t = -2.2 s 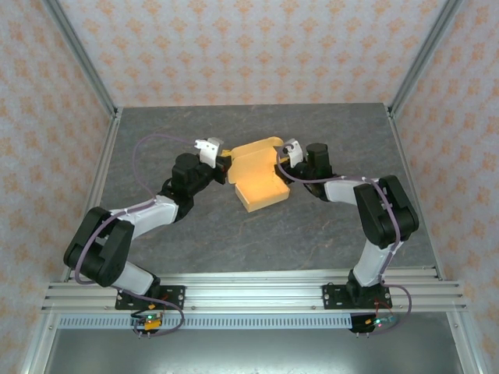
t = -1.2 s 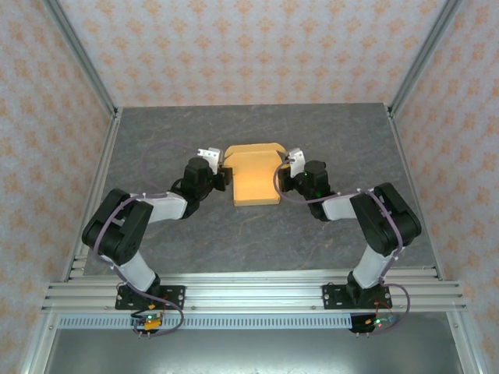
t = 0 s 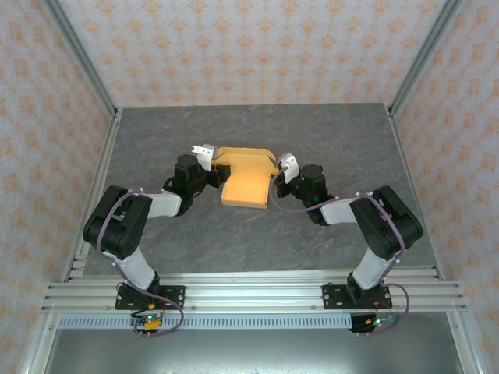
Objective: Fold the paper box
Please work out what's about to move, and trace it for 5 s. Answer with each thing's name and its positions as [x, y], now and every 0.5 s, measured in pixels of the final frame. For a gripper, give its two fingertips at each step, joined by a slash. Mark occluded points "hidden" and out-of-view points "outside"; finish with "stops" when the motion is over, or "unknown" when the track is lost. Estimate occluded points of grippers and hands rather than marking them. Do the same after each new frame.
yellow-orange paper box: [246, 178] [244, 176] [245, 175] [247, 178] [249, 185] [257, 187] [258, 190] [261, 190] [258, 192] [255, 195] [248, 204]
robot's left gripper: [219, 162]/[229, 165] [224, 163]/[224, 163] [227, 164]/[227, 164] [226, 170]/[226, 170] [229, 175]/[229, 175] [232, 179]/[232, 179] [234, 180]/[234, 180] [236, 181]/[236, 181] [241, 174]/[241, 174] [242, 176]/[244, 177] [232, 185]/[240, 189]
robot's right gripper: [272, 171]/[272, 171] [271, 171]/[271, 171] [270, 170]/[271, 170] [262, 174]/[266, 173] [261, 191]/[271, 186] [288, 193]/[303, 181] [298, 180]/[312, 167] [283, 186]/[288, 169] [275, 196]/[277, 180] [272, 207]/[272, 191] [268, 211]/[267, 197]

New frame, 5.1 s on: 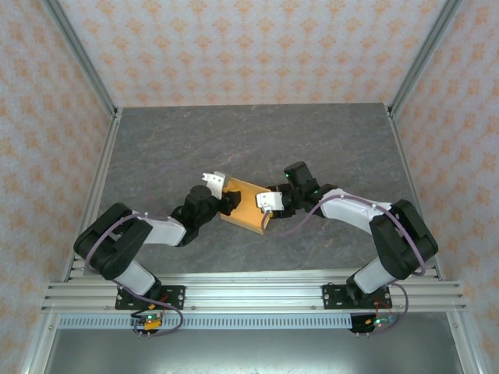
robot's left gripper: [229, 186]/[240, 190] [191, 175]/[216, 172] [180, 164]/[203, 148] [212, 178]/[231, 161] [226, 185]/[238, 172] [230, 190]/[237, 182] [229, 189]/[238, 180] [222, 191]/[235, 176] [222, 196]/[231, 184] [229, 198]/[237, 187] [230, 197]/[237, 190]
robot's right gripper: [268, 211]/[266, 197] [270, 213]/[267, 194] [274, 219]/[272, 191] [281, 215]/[282, 193] [274, 210]/[275, 188] [271, 210]/[272, 189] stops

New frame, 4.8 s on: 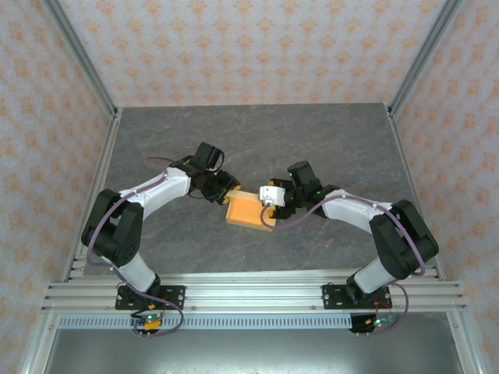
yellow-orange paper box: [252, 210] [250, 212] [250, 211] [248, 215] [245, 209] [242, 213] [244, 215] [246, 210] [248, 204] [250, 200] [251, 199]
robot's left gripper: [231, 197]/[238, 190] [226, 199]/[233, 193] [226, 198]/[233, 192] [221, 202]/[228, 197] [214, 202]/[221, 197] [207, 209]/[215, 205] [206, 210]/[215, 206] [211, 205]/[230, 203] [224, 202]/[238, 201] [226, 199]/[238, 195] [228, 201]/[237, 195]
robot's right gripper: [269, 210]/[269, 189] [271, 217]/[272, 188] [277, 212]/[290, 184] [304, 166]/[326, 175] [277, 202]/[295, 213] [266, 202]/[283, 212] [264, 208]/[278, 214] [261, 200]/[274, 202] [270, 190]/[289, 190] [276, 207]/[291, 201] [275, 183]/[286, 184]

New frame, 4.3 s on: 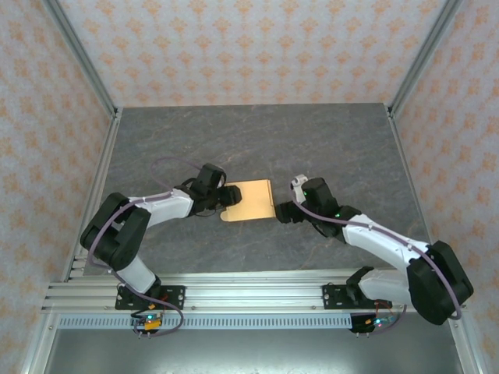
robot's right gripper: [278, 207]/[297, 200] [272, 201]/[288, 197] [272, 179]/[279, 180] [273, 181]/[277, 181] [270, 183]/[272, 183] [270, 183]/[273, 183] [277, 181]/[288, 181] [272, 207]/[283, 208] [271, 208]/[278, 208] [277, 188]/[290, 190] [270, 184]/[281, 194]

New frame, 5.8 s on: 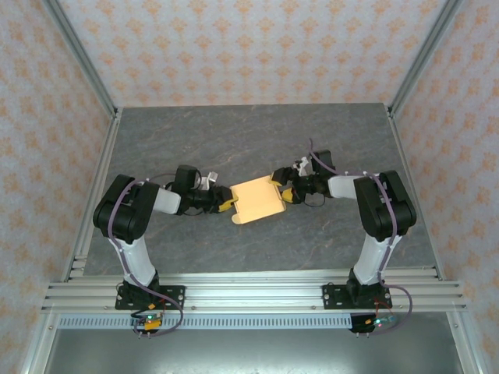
yellow-orange paper box: [257, 199] [254, 199] [254, 198] [252, 193] [255, 189] [259, 188] [262, 188] [266, 188] [265, 189] [263, 190] [261, 191]
robot's left gripper: [233, 204]/[236, 199] [231, 204]/[233, 200] [230, 204]/[233, 200] [222, 200]/[232, 190] [215, 180]/[238, 193] [229, 186]/[241, 210] [245, 184]/[249, 199] [250, 185]/[252, 197] stops
robot's right gripper: [270, 182]/[279, 194] [274, 183]/[282, 196] [264, 187]/[270, 197] [265, 187]/[269, 194] [270, 184]/[273, 194] [274, 183]/[277, 192] [276, 184]/[278, 194] [281, 178]/[287, 197] [300, 179]/[313, 186] [283, 180]/[294, 177] [283, 178]/[289, 177]

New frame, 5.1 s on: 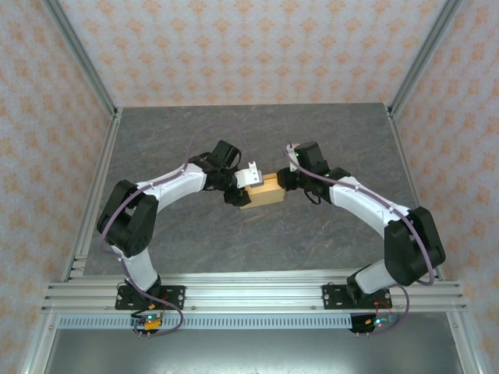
yellow-orange paper box: [260, 191] [258, 189] [257, 187] [255, 185] [254, 185] [254, 183] [255, 182] [258, 183] [260, 183] stops
robot's left gripper: [248, 188]/[250, 200] [245, 183]/[249, 196] [226, 162]/[245, 177] [218, 171]/[235, 175] [225, 171]/[233, 174] [226, 167]/[234, 171] [234, 168]/[234, 168] [237, 173]/[237, 173] stops

